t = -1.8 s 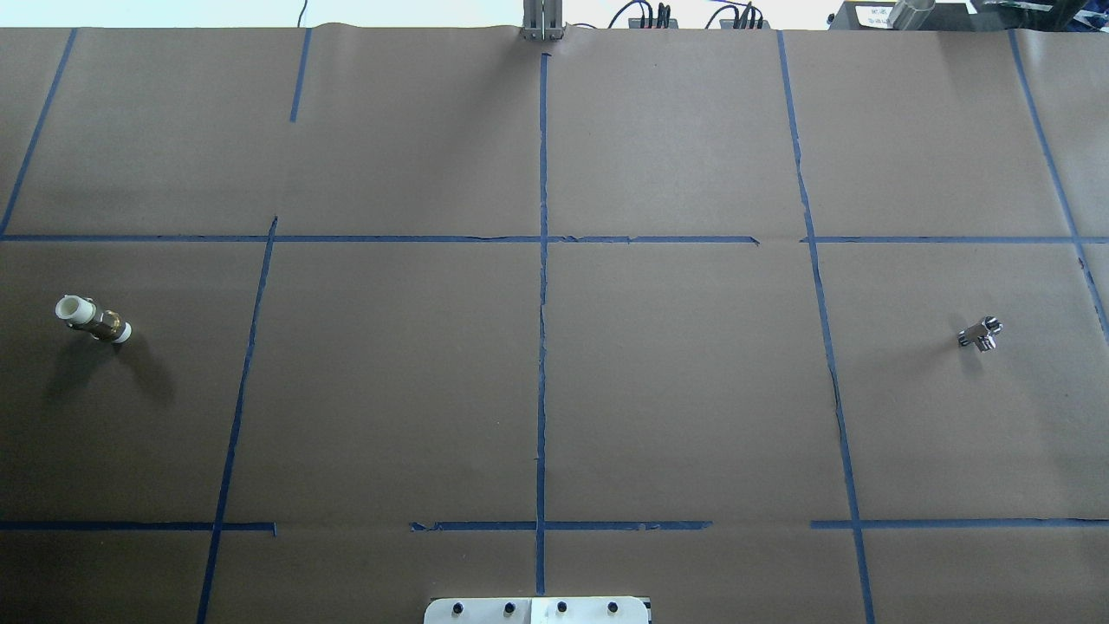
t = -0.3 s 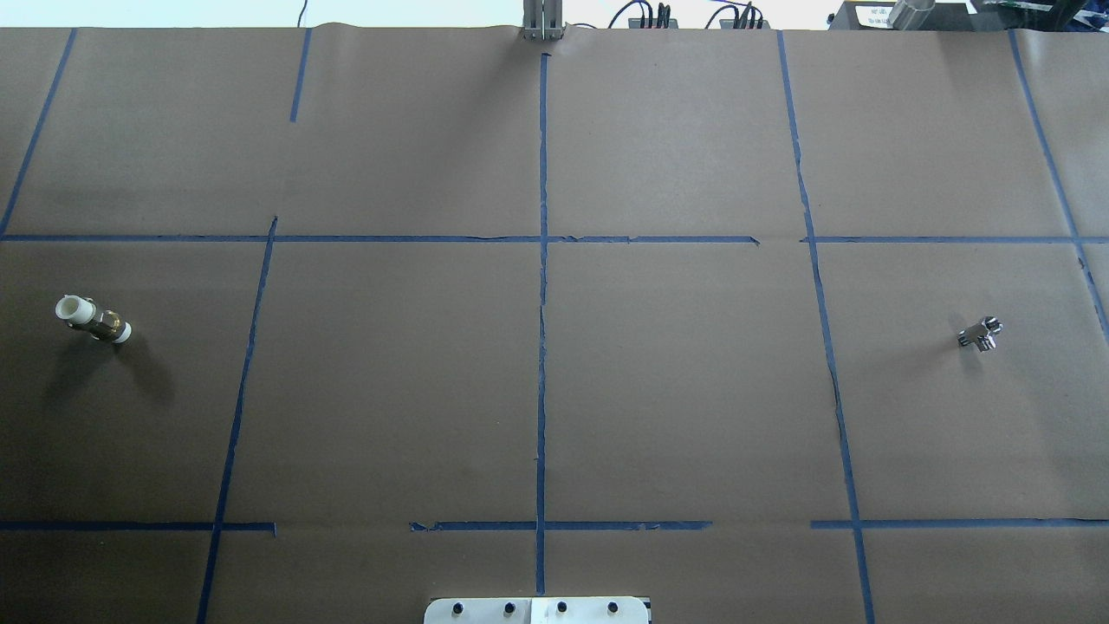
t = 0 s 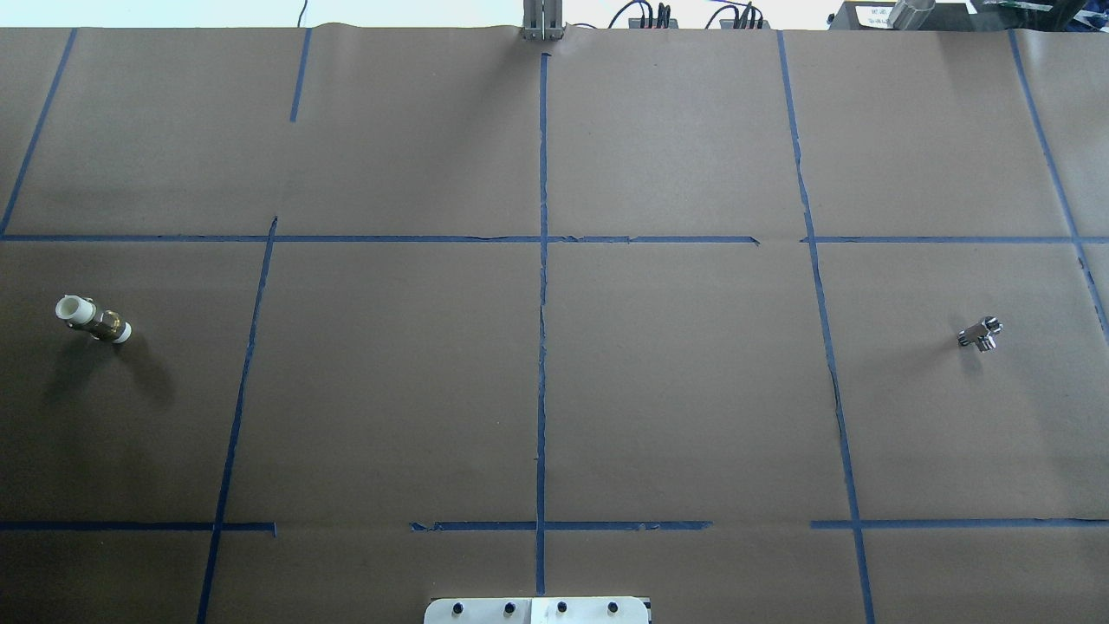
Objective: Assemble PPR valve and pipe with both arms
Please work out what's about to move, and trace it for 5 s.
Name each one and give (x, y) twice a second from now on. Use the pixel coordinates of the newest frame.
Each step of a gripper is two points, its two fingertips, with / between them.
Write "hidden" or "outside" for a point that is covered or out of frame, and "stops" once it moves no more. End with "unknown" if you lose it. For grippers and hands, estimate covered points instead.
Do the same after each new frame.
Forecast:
white and brass PPR pipe valve: (94, 321) (94, 321) (94, 321) (99, 318) (105, 315) (132, 296) (249, 281) (391, 291) (472, 305) (523, 321) (529, 324)
robot's left gripper: outside outside/(27, 264) (35, 294)/(102, 294) (47, 303)/(107, 304) (71, 305)/(96, 305) (96, 282)/(122, 283) (222, 259)/(248, 262) (372, 274)/(399, 279) (471, 290)/(499, 291) (509, 307)/(535, 309) (512, 314)/(538, 316)

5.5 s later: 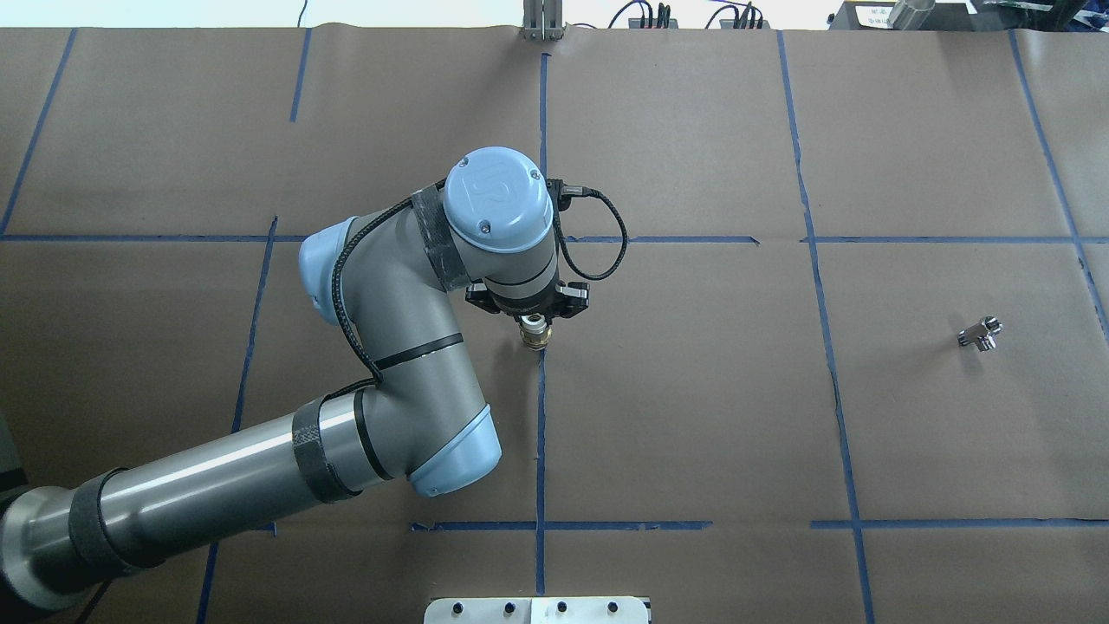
robot's left gripper: (521, 314)/(547, 316) (519, 314)/(546, 316) (505, 312)/(564, 320) (483, 292)/(550, 306) (348, 260)/(412, 282) (99, 263)/(168, 285) outside outside stops
robot's right gripper: outside outside outside outside outside outside outside (1052, 295)/(1107, 281) (983, 323)/(1038, 304) (975, 337)/(1026, 317) (959, 349)/(1009, 327)

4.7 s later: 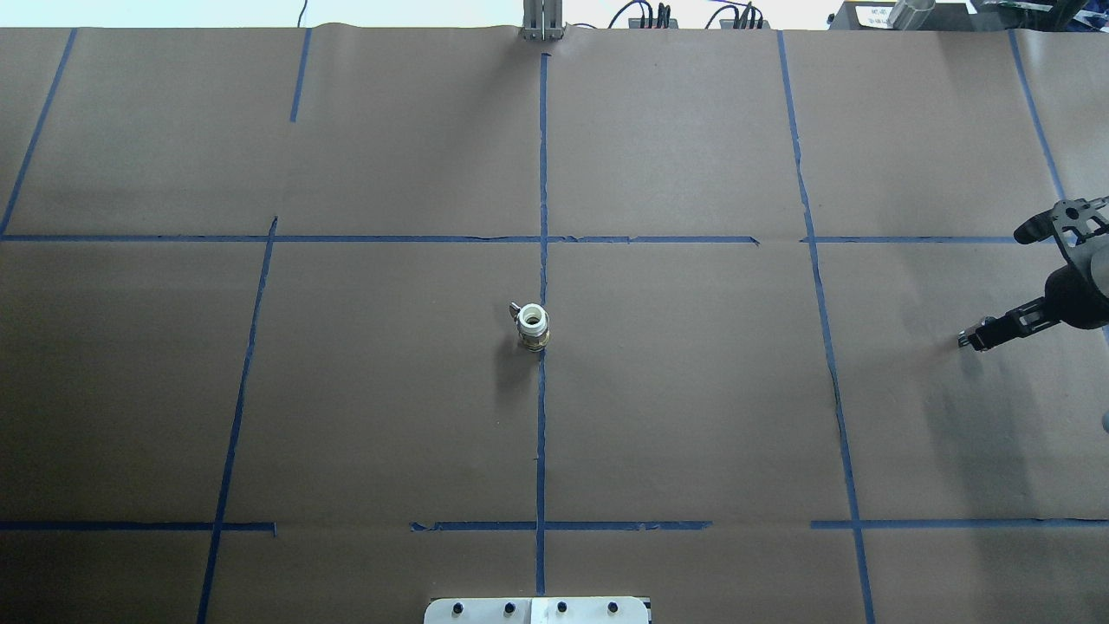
small chrome angle valve: (981, 333) (981, 333) (981, 333) (956, 317) (919, 292) (714, 286) (580, 290) (524, 296) (523, 305) (526, 311) (527, 314)
robot's right gripper: (967, 344)/(1018, 322) (956, 349)/(1005, 326) (952, 342)/(996, 322) (962, 332)/(978, 325) (888, 286)/(906, 280) (695, 281)/(715, 280) (561, 296)/(584, 296) (502, 293)/(525, 294) (512, 303)/(534, 303) (516, 311)/(537, 311) (518, 314)/(540, 314)

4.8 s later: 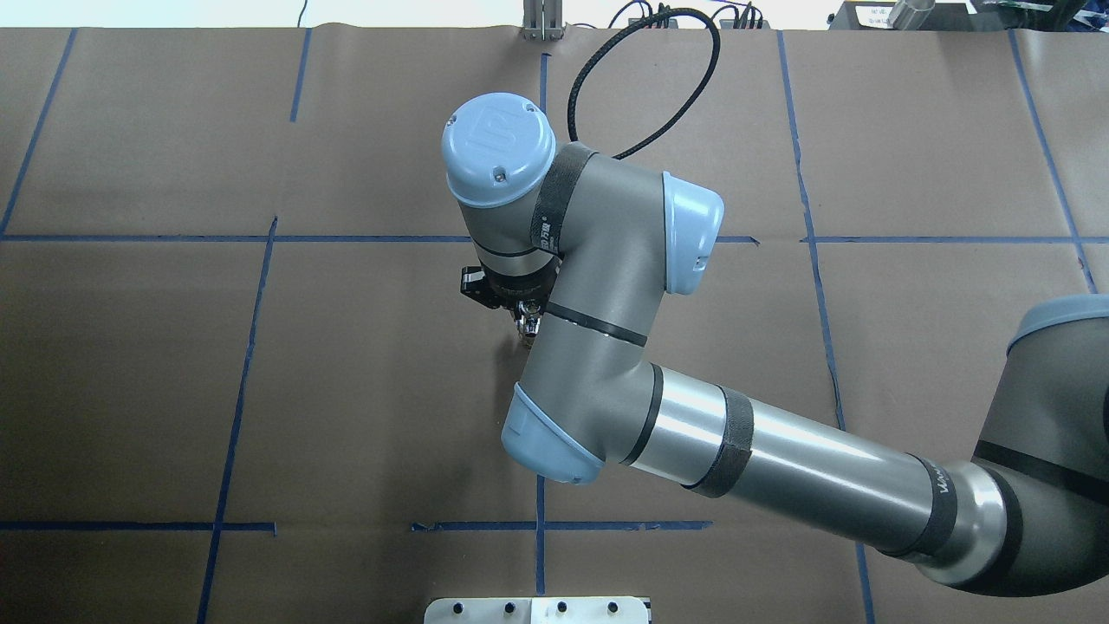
robot's right gripper: (518, 314)/(539, 314) (519, 315)/(540, 315) (514, 312)/(536, 311) (516, 305)/(537, 305) (518, 300)/(540, 299) (520, 304)/(541, 303) (519, 311)/(540, 310) (518, 311)/(539, 310) (518, 309)/(539, 308) (517, 310)/(544, 309) (492, 306)/(563, 303)

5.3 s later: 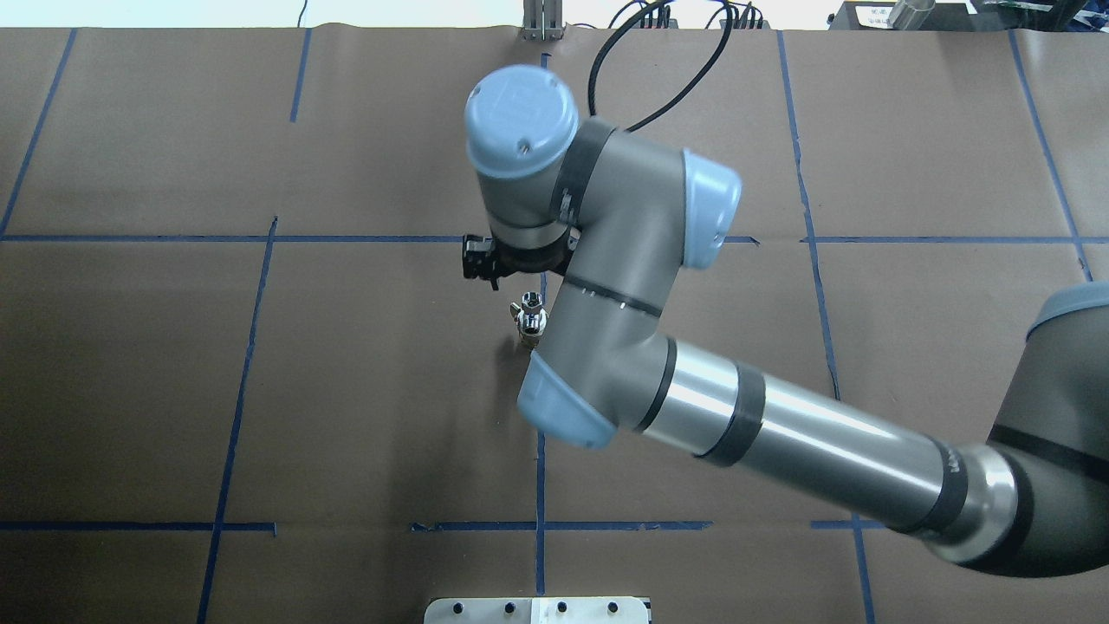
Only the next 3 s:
robot's right gripper: (496, 285)/(569, 283) (576, 212)/(650, 211) (786, 178)/(856, 159) (1050, 211)/(1105, 177) outside outside outside

